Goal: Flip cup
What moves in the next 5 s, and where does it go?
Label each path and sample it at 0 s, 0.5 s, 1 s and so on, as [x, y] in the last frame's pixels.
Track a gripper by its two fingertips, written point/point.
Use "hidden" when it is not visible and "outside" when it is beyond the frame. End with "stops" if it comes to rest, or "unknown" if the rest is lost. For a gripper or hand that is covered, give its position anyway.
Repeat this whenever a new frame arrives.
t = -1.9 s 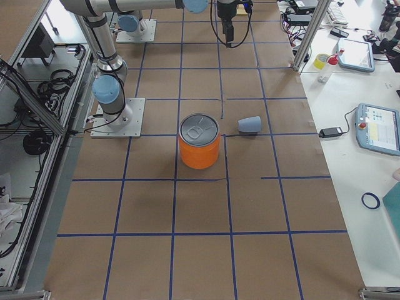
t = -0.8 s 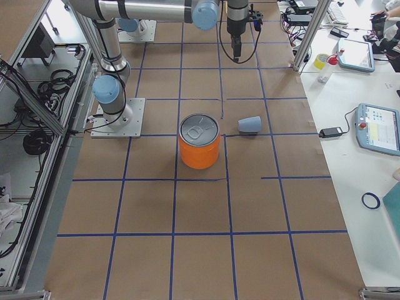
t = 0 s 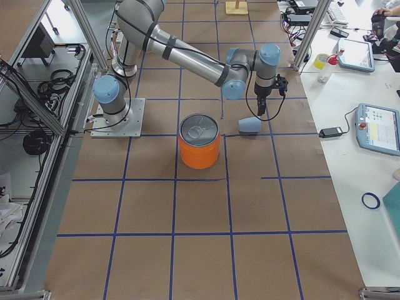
light blue cup: [250, 125] [249, 125] [249, 124] [249, 125] [249, 125] [249, 125] [249, 125] [249, 112] [249, 98] [246, 85] [239, 73]
robot's right gripper: [259, 102]/[260, 116] [255, 110]/[256, 124] [253, 115]/[255, 128] [253, 117]/[255, 131] [252, 118]/[256, 132] [251, 120]/[256, 133] [251, 122]/[255, 132] [253, 123]/[255, 127] [256, 106]/[258, 110] [249, 80]/[251, 84] [238, 63]/[240, 66]

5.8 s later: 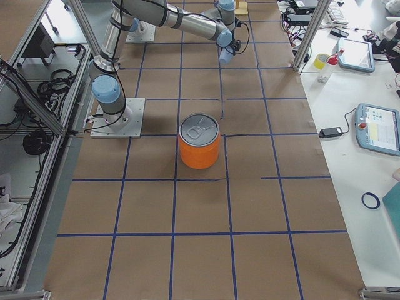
robot's left gripper: outside outside outside outside outside/[213, 0] outside/[216, 3] [217, 10]/[220, 15] [222, 26]/[225, 30] [225, 39]/[228, 43] [225, 45]/[228, 49] [224, 48]/[226, 51]
robot's right gripper: [227, 54]/[231, 56] [223, 56]/[227, 56] [221, 56]/[225, 56] [217, 56]/[227, 57] [218, 54]/[228, 54] [220, 47]/[230, 49] [225, 38]/[240, 44] [223, 30]/[237, 38] [216, 28]/[225, 39] [216, 29]/[220, 40] [215, 29]/[219, 41]

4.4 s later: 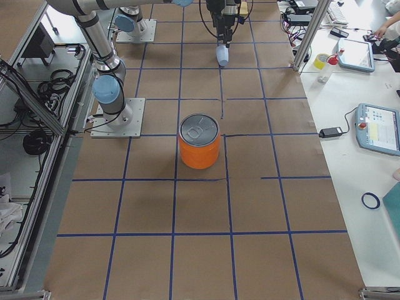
light blue cup: [223, 56] [223, 56] [223, 56] [223, 56] [226, 52] [231, 42] [236, 31] [240, 20] [239, 21] stops
robot's left gripper: [225, 45]/[228, 48] [224, 47]/[226, 51] [222, 50]/[224, 53] [222, 51]/[223, 53] [225, 49]/[226, 50] [233, 40]/[233, 40] [239, 25]/[239, 26] [241, 19]/[241, 19] [239, 22]/[239, 22] [237, 24]/[237, 24] [236, 18]/[235, 23]
robot's right gripper: [216, 28]/[221, 40] [216, 29]/[219, 41] [215, 32]/[218, 44] [215, 33]/[218, 45] [215, 33]/[218, 45] [214, 33]/[217, 45] [215, 33]/[218, 45] [216, 37]/[218, 44] [218, 41]/[218, 41] [217, 35]/[219, 44] [217, 35]/[219, 45]

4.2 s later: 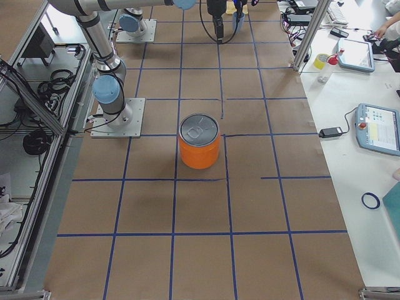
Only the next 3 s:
robot's left gripper: [238, 23]/[238, 23] [237, 24]/[236, 24] [235, 14]/[235, 20] outside outside outside outside
robot's right gripper: [219, 41]/[219, 41] [217, 33]/[219, 45] [218, 39]/[219, 44] [217, 40]/[218, 43] [218, 39]/[219, 43] [219, 42]/[219, 42] [215, 34]/[218, 46]

